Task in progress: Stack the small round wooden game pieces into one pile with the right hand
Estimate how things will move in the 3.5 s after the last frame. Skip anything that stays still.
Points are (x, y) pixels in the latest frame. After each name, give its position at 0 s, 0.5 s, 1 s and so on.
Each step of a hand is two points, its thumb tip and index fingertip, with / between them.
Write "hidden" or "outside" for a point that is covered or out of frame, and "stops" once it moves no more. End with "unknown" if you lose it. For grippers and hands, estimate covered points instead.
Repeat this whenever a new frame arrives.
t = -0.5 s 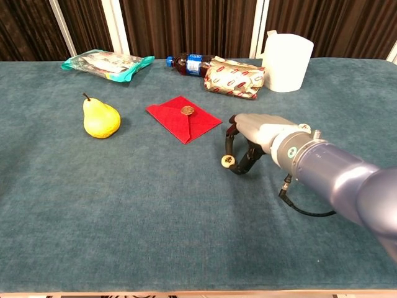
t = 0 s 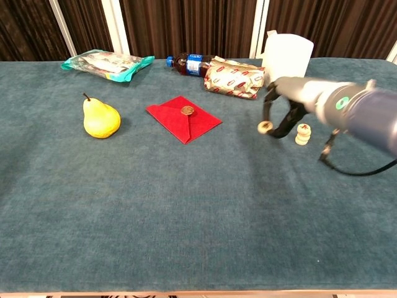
round wooden game piece with black marking: (265, 127) (287, 121) (304, 117) (305, 121) (304, 124) stops
right robot hand: (269, 132)/(265, 122) (290, 125)/(287, 116) (307, 121)/(305, 112) (308, 126)/(306, 117) (307, 128)/(305, 119) (307, 128)/(304, 119) (308, 123)/(302, 111) (306, 115)/(300, 100)

